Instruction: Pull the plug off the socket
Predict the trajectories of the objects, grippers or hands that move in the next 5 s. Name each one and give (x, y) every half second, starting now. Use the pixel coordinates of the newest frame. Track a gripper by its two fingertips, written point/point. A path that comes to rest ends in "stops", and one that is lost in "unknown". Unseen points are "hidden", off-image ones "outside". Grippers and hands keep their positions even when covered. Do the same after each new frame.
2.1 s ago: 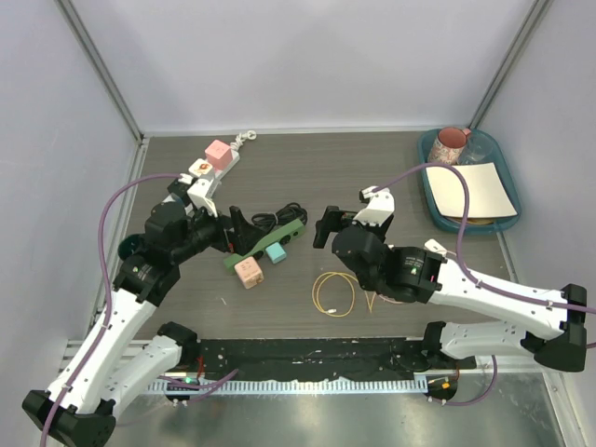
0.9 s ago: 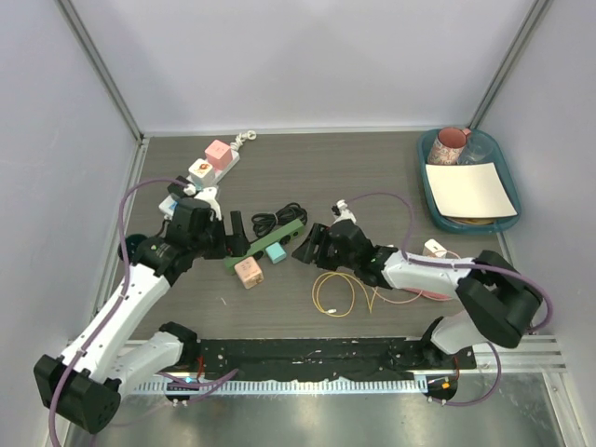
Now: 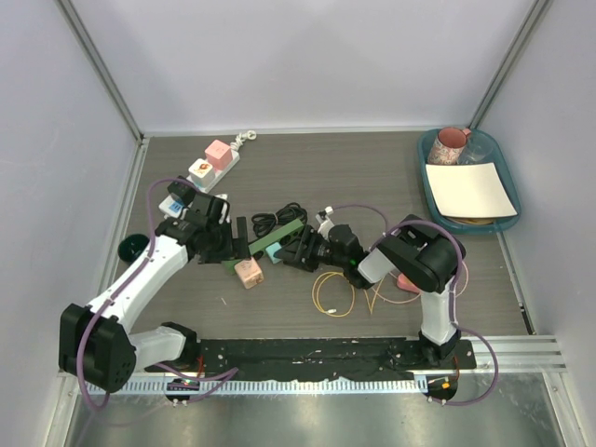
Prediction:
green power strip: (265, 245) (265, 244) (273, 249) (275, 252) (275, 252) (275, 253) (275, 254) (276, 254) (278, 251) (282, 252) (286, 252)
teal plug: (276, 252) (275, 251) (285, 253) (287, 255) (288, 256) (288, 256) (288, 256) (289, 256) (291, 253) (295, 254) (298, 254)
peach cube adapter: (249, 272) (249, 272) (261, 277) (266, 281) (266, 282) (267, 282) (268, 284) (270, 285) (272, 282) (276, 283) (279, 283)
black power cord: (279, 217) (279, 217) (283, 218) (285, 218) (285, 218) (285, 218) (284, 217) (285, 218) (288, 218) (291, 218) (295, 218)
robot's left gripper: (221, 260)/(250, 257) (224, 261)/(252, 259) (234, 252)/(258, 251) (251, 248)/(271, 252) (259, 249)/(277, 255) (260, 253)/(277, 259) (266, 259)/(273, 262) (266, 259)/(274, 262) (267, 255)/(275, 258) (270, 257)/(278, 259) (273, 255)/(282, 258)
robot's right gripper: (275, 254)/(284, 260) (273, 250)/(278, 255) (286, 251)/(289, 255) (288, 255)/(292, 257) (288, 255)/(291, 258) (288, 255)/(291, 257) (288, 254)/(292, 257) (291, 254)/(294, 257) (293, 251)/(297, 254) (298, 253)/(302, 255) (303, 251)/(307, 253)

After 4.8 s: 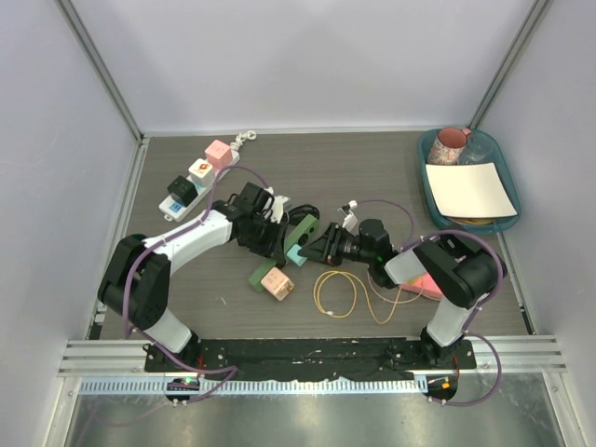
green power strip: (284, 253) (289, 249) (245, 241) (252, 243) (257, 246) (258, 247) (259, 245) (264, 249) (272, 249) (277, 247) (241, 242)
teal plug: (297, 255) (301, 251) (261, 241) (268, 242) (272, 244) (273, 244) (274, 243) (279, 249) (285, 249) (290, 248) (302, 253)
peach cube adapter: (277, 284) (281, 280) (248, 269) (255, 272) (259, 274) (260, 275) (261, 275) (265, 282) (272, 281) (277, 280) (248, 267)
black power cord: (293, 219) (300, 215) (246, 212) (249, 215) (251, 216) (251, 216) (251, 215) (257, 217) (265, 215) (273, 213) (234, 212)
robot's left gripper: (271, 256)/(280, 259) (275, 253)/(284, 256) (238, 247)/(248, 249) (243, 250)/(253, 252) (251, 250)/(260, 252) (252, 250)/(261, 252) (250, 249)/(260, 251) (254, 255)/(263, 257) (262, 254)/(271, 256) (266, 253)/(274, 255) (233, 246)/(242, 247)
robot's right gripper: (301, 252)/(304, 255) (305, 249)/(310, 250) (312, 259)/(313, 259) (301, 248)/(311, 252) (280, 235)/(288, 241) (270, 237)/(279, 243) (271, 244)/(274, 246) (278, 250)/(282, 253) (286, 250)/(290, 251) (291, 248)/(295, 250) (303, 257)/(307, 257)

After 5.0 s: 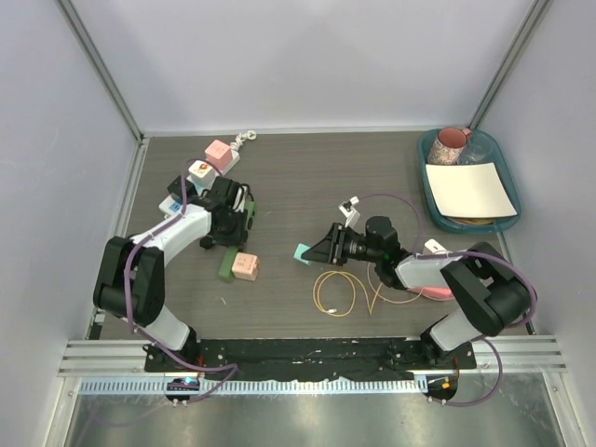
green power strip: (237, 241) (239, 242) (255, 238) (257, 237) (259, 237) (260, 238) (261, 238) (262, 241) (264, 245) (268, 248) (268, 250)
teal plug: (304, 253) (307, 237) (322, 228) (327, 224) stops
peach cube adapter: (245, 266) (247, 270) (260, 266) (262, 265) (264, 264) (264, 264) (264, 264) (264, 266) (266, 271) (270, 274) (271, 275)
black power cord: (230, 212) (231, 211) (252, 207) (255, 207) (255, 207) (257, 208) (257, 208) (261, 209) (263, 209) stops
robot's left gripper: (232, 246)/(242, 247) (234, 247)/(244, 249) (248, 242)/(257, 243) (251, 241)/(260, 242) (252, 241)/(261, 241) (254, 242)/(262, 242) (255, 243)/(264, 243) (256, 245)/(265, 245) (255, 249)/(264, 250) (259, 252)/(268, 253) (259, 254)/(268, 254)
robot's right gripper: (303, 256)/(306, 256) (307, 239)/(312, 239) (319, 230)/(326, 232) (329, 213)/(346, 218) (306, 231)/(325, 223) (276, 266)/(291, 241) (259, 279)/(274, 253) (256, 274)/(267, 256) (258, 281)/(268, 262) (264, 283)/(274, 263) (264, 285)/(274, 266)

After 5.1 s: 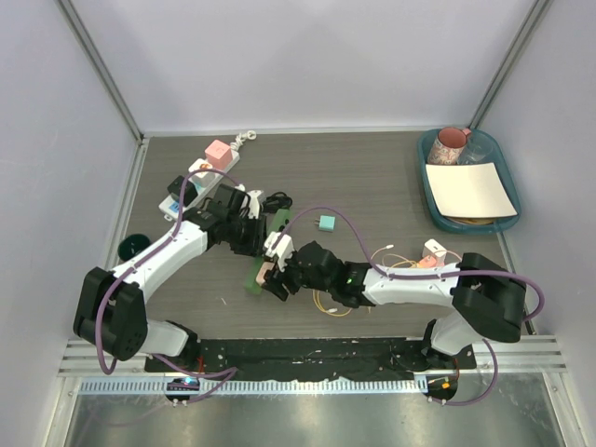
green power strip: (268, 250) (275, 255) (270, 251) (263, 251) (241, 248) (244, 246) (255, 248) (259, 250) (269, 254) (279, 259) (275, 257)
peach cube adapter: (271, 276) (279, 279) (274, 276) (280, 275) (284, 271) (309, 260) (320, 246) (322, 246) hidden (334, 239) (334, 239)
black power cord: (266, 210) (270, 211) (268, 210) hidden hidden hidden (252, 210) (255, 211) stops
robot's left gripper: (259, 254)/(268, 254) (265, 256)/(274, 257) (261, 253)/(270, 254) (268, 256)/(277, 258) (231, 250)/(241, 252) (238, 248)/(248, 251) (250, 250)/(259, 253) (252, 250)/(261, 253) (267, 255)/(276, 257) (272, 259)/(280, 260) (250, 231)/(279, 235)
robot's right gripper: (264, 285)/(274, 265) (273, 288)/(283, 268) (268, 285)/(278, 265) (277, 288)/(288, 269) (275, 276)/(286, 255) (307, 256)/(322, 242) (310, 248)/(326, 236) (314, 243)/(332, 233) (322, 233)/(341, 225) (325, 214)/(351, 205) (348, 211)/(376, 213)

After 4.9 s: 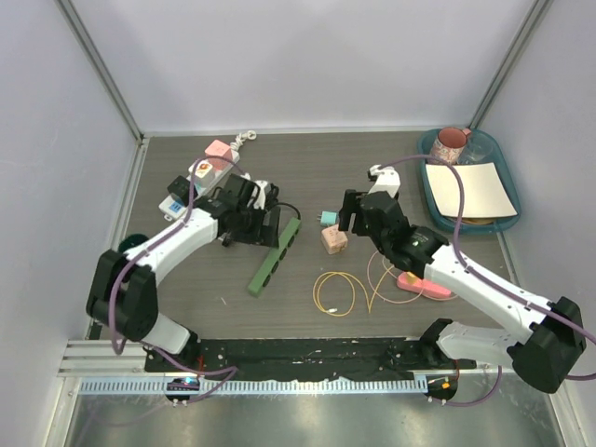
pink triangular socket: (426, 277) (426, 277) (426, 277) (426, 277) (426, 277) (427, 277) (420, 265) (389, 257) (362, 247) (353, 243) (353, 242)
yellow charger plug: (414, 273) (414, 273) (414, 273) (414, 273) (414, 273) (414, 273) (414, 270) (392, 270) (367, 266) (359, 262) (359, 262)
salmon charger plug: hidden (427, 264) (427, 264) (427, 264) (427, 264) (427, 264) (417, 258) (393, 256) (370, 251) (364, 247) (364, 246)
thin pink cable: (412, 277) (412, 277) (412, 277) (412, 279) (411, 280) (408, 280) (405, 280) (396, 281) (384, 280) (378, 278) (376, 278)
robot's left gripper: (251, 241)/(278, 245) (247, 231)/(276, 236) (242, 225)/(273, 229) (242, 225)/(273, 229) (243, 225)/(273, 230) (242, 225)/(273, 230) (242, 223)/(272, 227) (268, 217)/(292, 217) (317, 242)/(336, 252) (327, 249)/(348, 259) (333, 248)/(351, 256)
robot's right gripper: (342, 212)/(369, 213) (406, 220)/(429, 232) (437, 238)/(458, 254) (427, 237)/(454, 256) (426, 240)/(450, 257) (430, 246)/(447, 257) (416, 234)/(436, 243) (383, 236)/(402, 240) (359, 227)/(377, 231) (356, 222)/(372, 227) (356, 221)/(372, 226)

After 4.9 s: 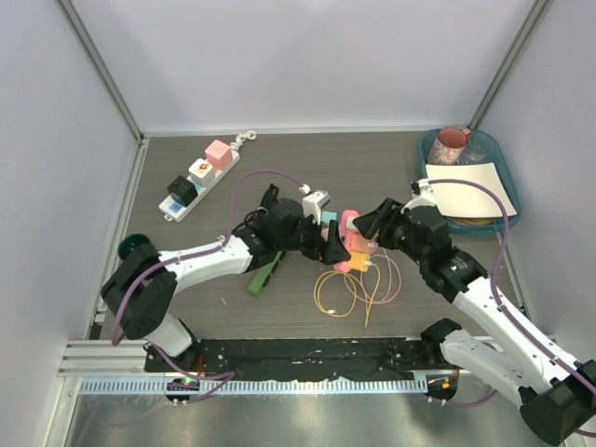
peach cube adapter: (334, 239) (334, 239) (334, 239) (334, 239) (334, 239) hidden hidden (323, 232) stops
pink triangular socket: (353, 242) (353, 244) (354, 249) (357, 251) (356, 251) (338, 250) (333, 251) (315, 260) (296, 255) (280, 250) (280, 250)
white charger plug: (357, 224) (359, 226) (359, 234) (363, 237) (362, 238) (366, 227) (366, 214) (364, 205) (363, 211) (362, 219) (363, 228)
yellow charger plug: (359, 262) (359, 264) (361, 270) (362, 273) (360, 274) (343, 271) (336, 275) (317, 285) (298, 279) (283, 272) (283, 272)
salmon charger plug: (364, 246) (366, 248) (367, 255) (370, 258) (368, 259) (347, 255) (342, 259) (323, 269) (304, 263) (289, 256) (289, 256)
yellow cable: (344, 294) (343, 295) (343, 297) (342, 297) (341, 298) (339, 298) (339, 299) (340, 305) (336, 303) stops
thin pink cable: (376, 278) (376, 278) (377, 280) (377, 281) (377, 281) (373, 278) (366, 275) (356, 278) (350, 278) stops
robot's left gripper: (331, 248)/(350, 257) (343, 255)/(350, 258) (343, 261)/(349, 263) (344, 262)/(351, 264) (341, 262)/(348, 264) (322, 260)/(330, 260) (327, 262)/(334, 263) (301, 273)/(308, 276) (281, 277)/(289, 280) (266, 262)/(275, 265) (267, 262)/(275, 265)
robot's right gripper: (356, 221)/(371, 226) (356, 225)/(372, 230) (357, 233)/(374, 236) (362, 236)/(380, 239) (361, 239)/(379, 242) (367, 235)/(385, 237) (370, 214)/(390, 218) (362, 205)/(380, 209) (353, 207)/(371, 210) (356, 219)/(375, 224) (348, 213)/(371, 216)

